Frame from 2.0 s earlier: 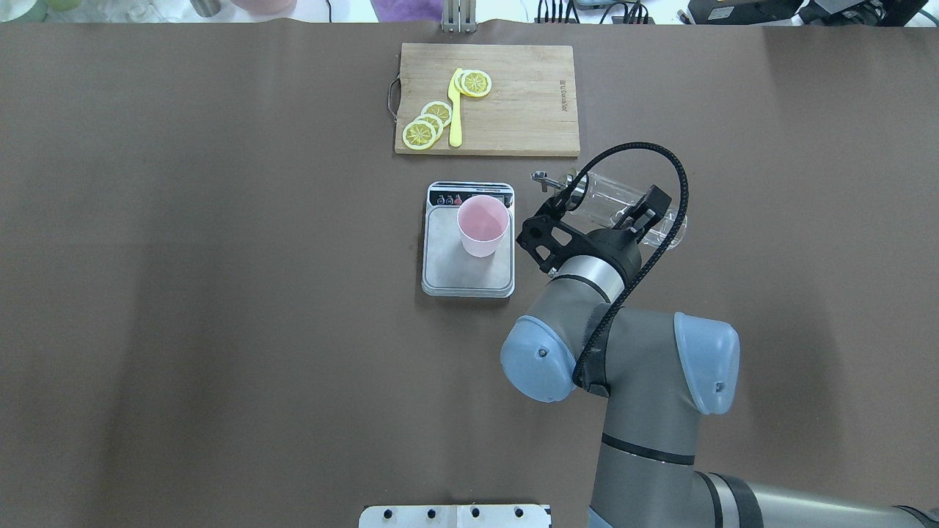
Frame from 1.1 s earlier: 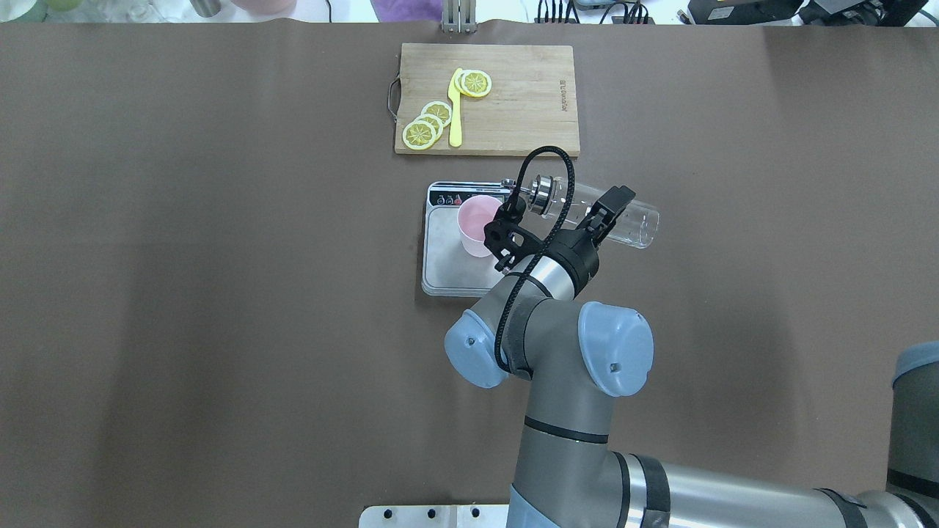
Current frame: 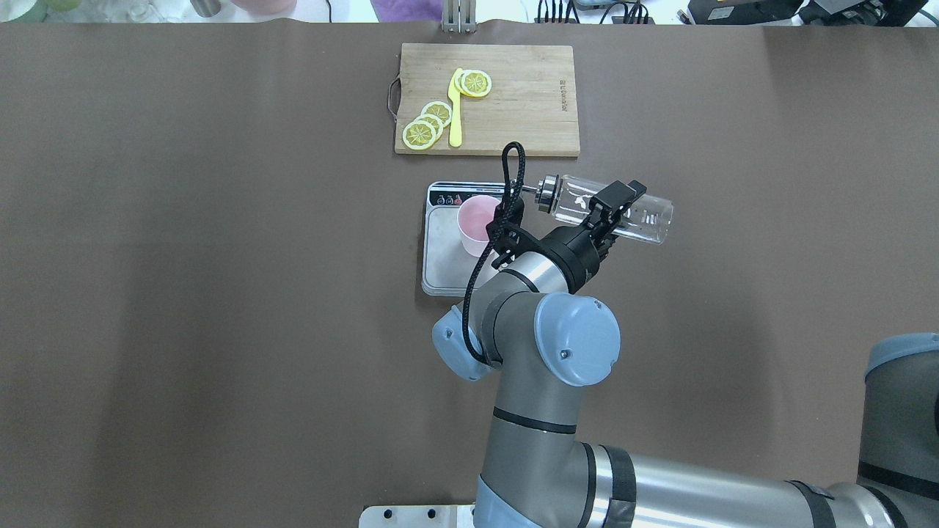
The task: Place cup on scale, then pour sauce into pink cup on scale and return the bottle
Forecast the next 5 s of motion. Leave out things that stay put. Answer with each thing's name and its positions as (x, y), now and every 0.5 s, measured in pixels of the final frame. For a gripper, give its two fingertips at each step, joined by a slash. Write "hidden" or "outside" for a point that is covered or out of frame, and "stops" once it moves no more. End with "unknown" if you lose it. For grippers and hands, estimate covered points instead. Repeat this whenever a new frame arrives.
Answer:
clear glass sauce bottle with metal spout: (609, 207) (608, 205) (598, 205) (590, 205) (584, 206) (585, 211) (585, 216) (587, 220) (588, 222) (590, 227) (592, 231)
black two-finger gripper: (640, 185)/(622, 214) (640, 182)/(623, 214) (632, 184)/(617, 215) (622, 184)/(613, 218) (615, 186)/(609, 221) (615, 191)/(611, 225) (616, 197)/(612, 230) (618, 200)/(616, 233) (621, 202)/(619, 235) (621, 206)/(621, 239) (623, 210)/(622, 243)

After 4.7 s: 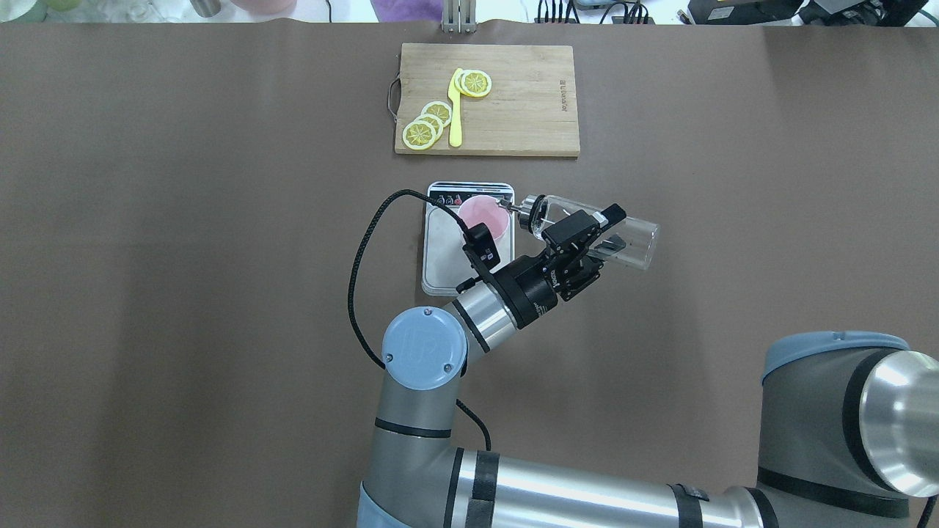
clear glass sauce bottle with metal spout: (591, 230) (593, 232) (594, 235) (595, 238) (596, 239) (594, 238) (591, 236) (590, 232) (604, 228) (619, 225) (636, 210)
black two-finger gripper: (622, 210)/(622, 242) (623, 211)/(622, 243) (625, 215)/(624, 246) (626, 218)/(626, 249) (627, 220)/(627, 251) (625, 218)/(624, 250) (624, 215)/(621, 248) (625, 211)/(619, 245) (644, 209)/(627, 242) (660, 206)/(638, 237) (685, 193)/(652, 220)

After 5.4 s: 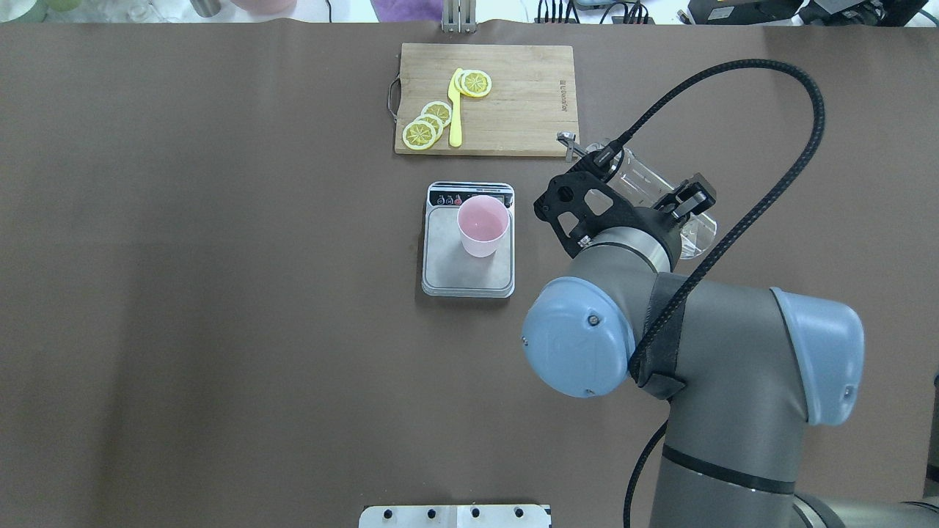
clear glass sauce bottle with metal spout: (650, 197) (648, 169) (663, 146) (699, 134) (739, 137) (767, 160) (801, 182) (824, 194) (839, 200) (844, 198) (847, 197)
black two-finger gripper: (706, 182)/(663, 205) (713, 160)/(659, 180) (707, 156)/(649, 177) (724, 153)/(667, 172) (757, 151)/(703, 164) (779, 166)/(730, 181) (810, 183)/(765, 199) (829, 195)/(786, 210) (841, 201)/(801, 214) (846, 199)/(806, 212) (849, 199)/(809, 210)

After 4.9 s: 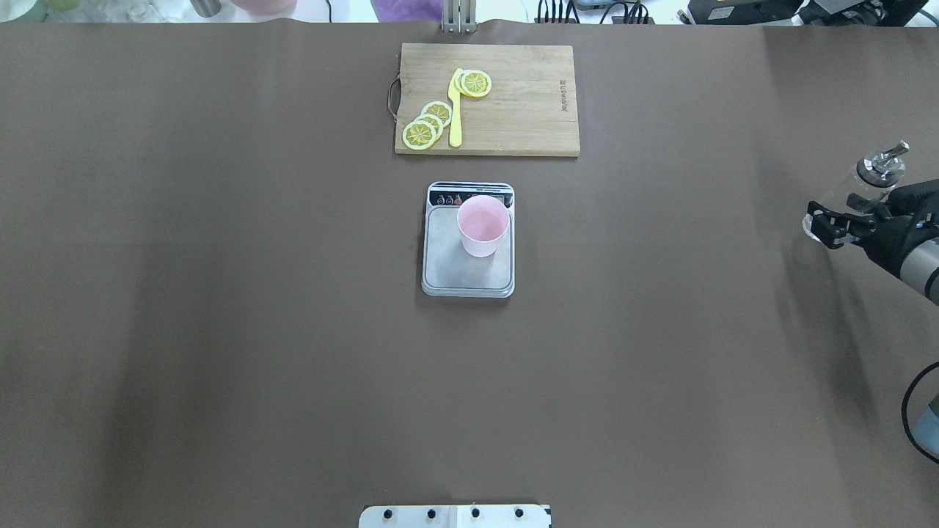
clear glass sauce bottle with metal spout: (848, 197) (846, 200) (843, 203) (839, 206) stops
black two-finger gripper: (850, 198)/(810, 210) (847, 200)/(807, 210) (845, 202)/(804, 211) (841, 203)/(799, 212) (838, 205)/(797, 214) (837, 204)/(793, 214) (840, 204)/(791, 215) (845, 207)/(792, 216) (857, 217)/(804, 228) (862, 219)/(809, 230) (889, 230)/(838, 241)

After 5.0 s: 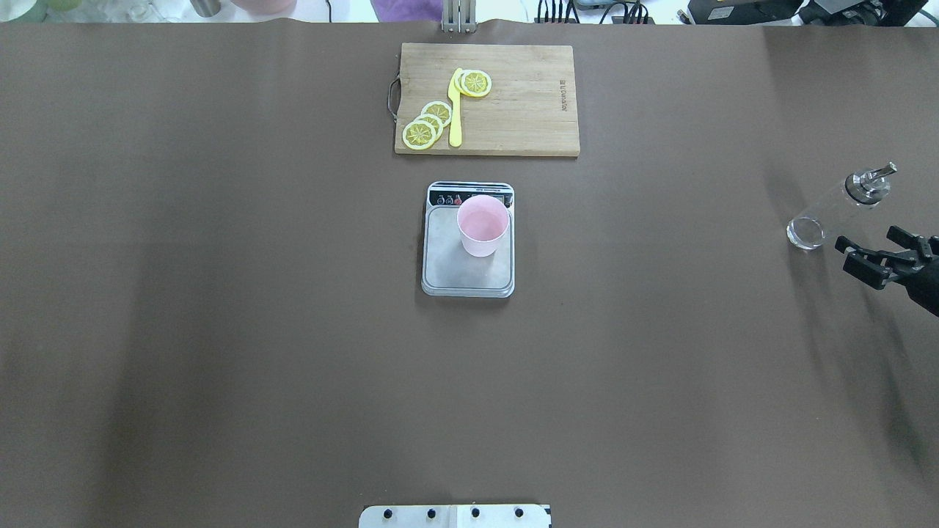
black two-finger gripper: (889, 230)/(838, 241) (908, 247)/(857, 258) outside outside outside outside outside outside outside outside outside

